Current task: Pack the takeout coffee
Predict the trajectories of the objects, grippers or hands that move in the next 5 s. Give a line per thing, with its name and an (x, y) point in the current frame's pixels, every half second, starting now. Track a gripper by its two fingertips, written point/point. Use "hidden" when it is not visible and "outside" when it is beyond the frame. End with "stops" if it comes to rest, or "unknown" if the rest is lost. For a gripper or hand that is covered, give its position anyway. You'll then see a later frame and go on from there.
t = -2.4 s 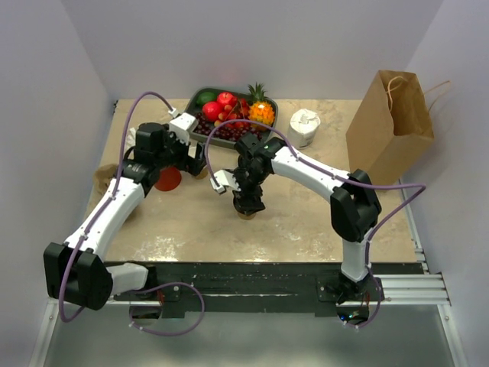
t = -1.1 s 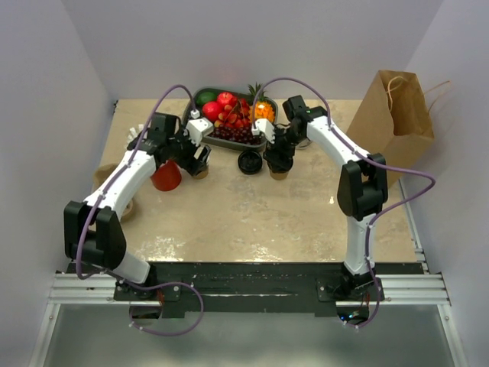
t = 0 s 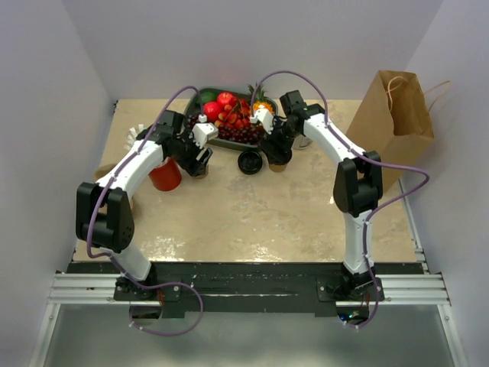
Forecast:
brown coffee cup with black lid: (279, 158) (277, 158) (273, 156) (273, 156) (279, 156) (283, 154) (282, 153) (280, 152) (280, 153) (279, 150) (290, 156)
robot's left gripper: (194, 161)/(205, 173) (194, 161)/(205, 173) (198, 163)/(209, 175) (207, 158)/(218, 173) (228, 150)/(241, 163) (254, 154)/(269, 161) (269, 146)/(285, 146) (266, 154)/(284, 149) (269, 157)/(285, 151) stops
robot's right gripper: (270, 162)/(278, 142) (269, 161)/(278, 142) (263, 158)/(273, 139) (262, 157)/(273, 139) (266, 150)/(282, 136) (272, 144)/(295, 138) (268, 142)/(292, 140) (268, 143)/(292, 142) (268, 146)/(291, 145) (267, 142)/(289, 143) (267, 125)/(287, 130)

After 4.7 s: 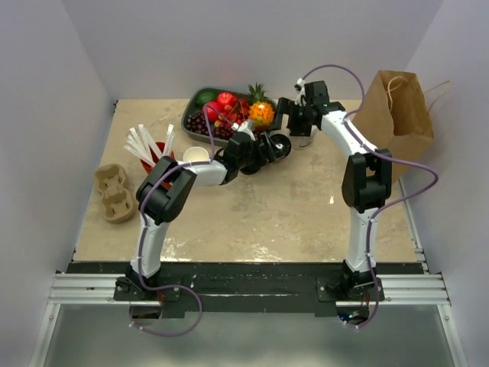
brown coffee cup with black lid: (278, 149) (296, 160) (321, 157) (336, 150) (334, 148) (328, 150) (286, 154) (283, 156) (283, 157) (277, 196) (283, 242)
robot's left gripper: (268, 161)/(283, 154) (272, 155)/(287, 152) (279, 153)/(289, 157) (276, 146)/(284, 161) (257, 147)/(266, 163) (252, 150)/(261, 169) (270, 157)/(278, 182) (273, 151)/(284, 170) (277, 153)/(281, 158) (276, 159)/(277, 160) (270, 158)/(274, 173)
robot's right gripper: (269, 129)/(289, 134) (266, 120)/(285, 125) (291, 126)/(307, 116) (316, 152)/(330, 132) (325, 153)/(338, 134) (317, 151)/(331, 139) (279, 150)/(288, 156) (275, 147)/(282, 159) (275, 148)/(282, 160) (285, 131)/(294, 144) (308, 164)/(319, 145)

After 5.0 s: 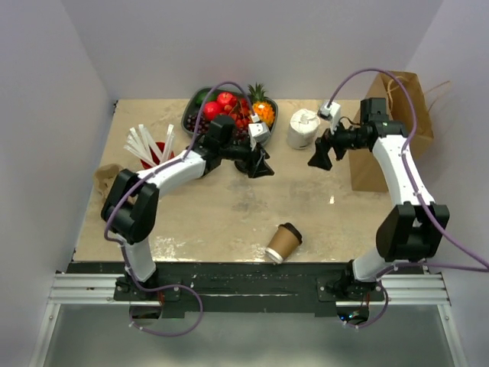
brown coffee cup with black lid: (283, 242) (301, 262) (303, 264) (304, 265) (304, 265) (299, 253) (294, 196) (291, 180) (290, 182) stops
brown paper bag: (388, 131) (390, 128) (390, 128) (389, 129) (388, 130) (388, 131) (388, 131) (388, 131) (383, 129) (377, 129) (378, 127)
robot's left gripper: (270, 158)/(274, 173) (237, 181)/(246, 193) (235, 180)/(244, 197) (285, 220)/(281, 246) (305, 246)/(303, 271) (302, 245)/(302, 265) (291, 169)/(299, 190) (288, 172)/(298, 191) (287, 174)/(296, 192) (286, 175)/(295, 193) (285, 170)/(296, 192)
robot's right gripper: (308, 164)/(319, 145) (309, 241)/(291, 216) (303, 245)/(286, 223) (295, 172)/(309, 153) (316, 146)/(339, 140) (316, 146)/(340, 140) (299, 149)/(312, 144) (298, 155)/(310, 151) (289, 173)/(300, 169) (286, 182)/(299, 178) (284, 183)/(298, 171)

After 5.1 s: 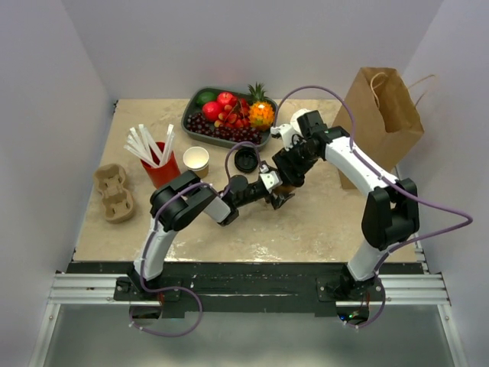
brown coffee cup with black lid: (287, 182) (290, 165) (285, 159) stops
robot's left gripper: (283, 171)/(294, 193) (271, 170)/(286, 189) (250, 182)/(265, 203) (245, 190)/(259, 211) (231, 172)/(246, 197) (221, 148)/(229, 164) (209, 152)/(217, 161) (204, 158)/(209, 164) (206, 158)/(208, 160) (207, 161)/(207, 161) (203, 162)/(203, 162)
robot's right gripper: (284, 183)/(297, 169) (291, 169)/(305, 152) (284, 165)/(293, 146) (280, 159)/(292, 138) (269, 152)/(285, 132) (278, 143)/(295, 125) (272, 161)/(285, 143) (254, 156)/(266, 142) (252, 156)/(264, 142) (243, 157)/(255, 146) (225, 156)/(237, 149)

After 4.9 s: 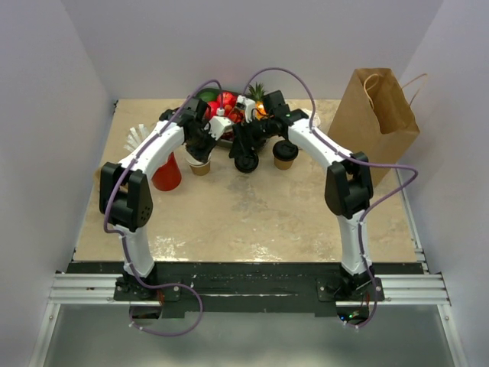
open brown paper cup: (199, 160) (191, 161) (214, 171) (213, 174) (213, 176) (214, 179) (218, 182) (221, 186) (219, 185) (219, 187) (221, 192)
robot's left gripper: (206, 162)/(206, 162) (197, 157)/(197, 157) (205, 149)/(205, 149) (203, 152)/(211, 159) (201, 157)/(206, 160) (209, 164)/(210, 164) (209, 166)/(211, 167) (213, 171)/(213, 171) (215, 171)/(215, 171) (219, 176)/(219, 176) (222, 183)/(222, 183)
robot's right gripper: (230, 157)/(241, 149) (215, 151)/(227, 145) (217, 153)/(229, 154) (215, 158)/(229, 158) (226, 154)/(240, 150) (227, 158)/(241, 153) (227, 158)/(241, 153) (228, 159)/(241, 154) (231, 169)/(245, 163) (228, 181)/(242, 174) (227, 182)/(241, 176)

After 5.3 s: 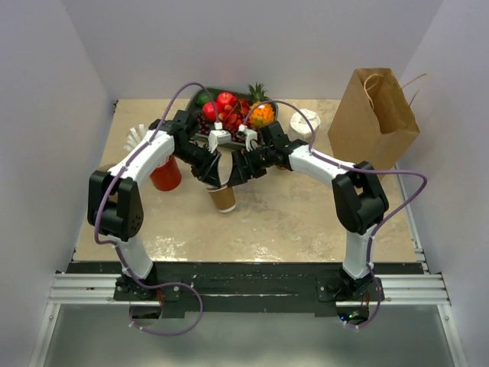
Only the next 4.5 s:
open brown paper cup: (222, 195) (221, 195) (222, 195) (222, 191) (219, 178) (210, 165) (200, 152) stops
robot's left gripper: (220, 184)/(221, 186) (221, 190)/(222, 192) (222, 190)/(222, 190) (223, 184)/(223, 184) (219, 175)/(219, 175) (210, 153)/(210, 153) (205, 151)/(208, 154) (206, 135)/(215, 147) (135, 127)/(152, 142) (90, 167)/(111, 168)
robot's right gripper: (228, 185)/(242, 179) (229, 186)/(243, 180) (228, 186)/(243, 180) (227, 191)/(242, 184) (227, 190)/(238, 178) (231, 182)/(239, 161) (241, 174)/(251, 154) (243, 172)/(254, 153) (248, 167)/(261, 150) (248, 163)/(261, 146)

